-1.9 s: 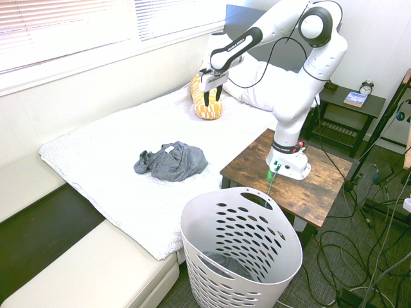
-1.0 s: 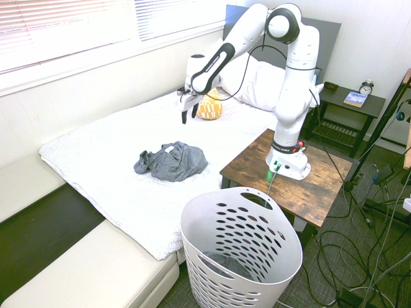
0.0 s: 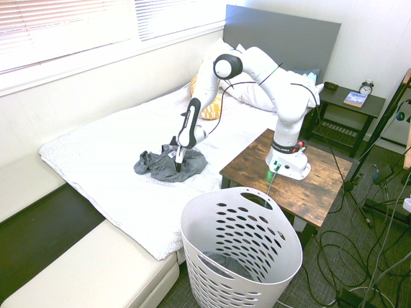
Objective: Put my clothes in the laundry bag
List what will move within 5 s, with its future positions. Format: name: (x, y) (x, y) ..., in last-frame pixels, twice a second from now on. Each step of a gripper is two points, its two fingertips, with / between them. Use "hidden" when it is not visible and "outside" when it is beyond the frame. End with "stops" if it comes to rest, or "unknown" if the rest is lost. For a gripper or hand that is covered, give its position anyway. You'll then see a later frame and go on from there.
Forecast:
gray pants: (172, 163) (172, 164) (172, 164) (172, 164) (170, 162) (166, 158) (157, 148) (169, 132) (171, 128) (205, 173) (222, 209)
robot gripper: (178, 172)/(182, 164) (178, 176)/(182, 167) (179, 175)/(182, 167) (179, 173)/(180, 169) (173, 164)/(174, 162) (165, 151)/(166, 149) (154, 128)/(156, 126) (166, 79)/(168, 77) (183, 68)/(186, 65) (223, 127)/(225, 124) (252, 177)/(248, 170)

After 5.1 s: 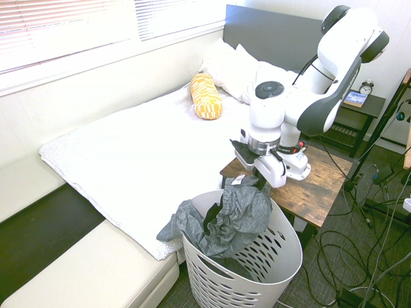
gray pants: (225, 219) (206, 239) (201, 245) (201, 246) (201, 246) (202, 246) (204, 245) (206, 245) stops
robot gripper: (259, 190)/(254, 181) (256, 196)/(250, 187) (234, 197)/(228, 187) (201, 197)/(198, 184) (178, 214)/(177, 198) (168, 230)/(170, 212) (175, 226)/(177, 208) (182, 222)/(184, 205) (184, 219)/(185, 207) (185, 217)/(187, 210) (189, 212)/(191, 208)

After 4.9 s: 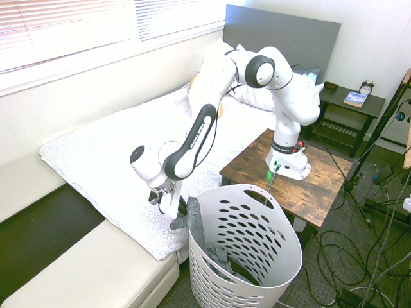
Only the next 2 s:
gray pants: (207, 245) (211, 240) (215, 241) (217, 251) (218, 258)
robot gripper: (186, 214)/(188, 210) (197, 206)/(200, 201) (203, 201)/(205, 194) (199, 199)/(201, 189) (196, 198)/(199, 186)

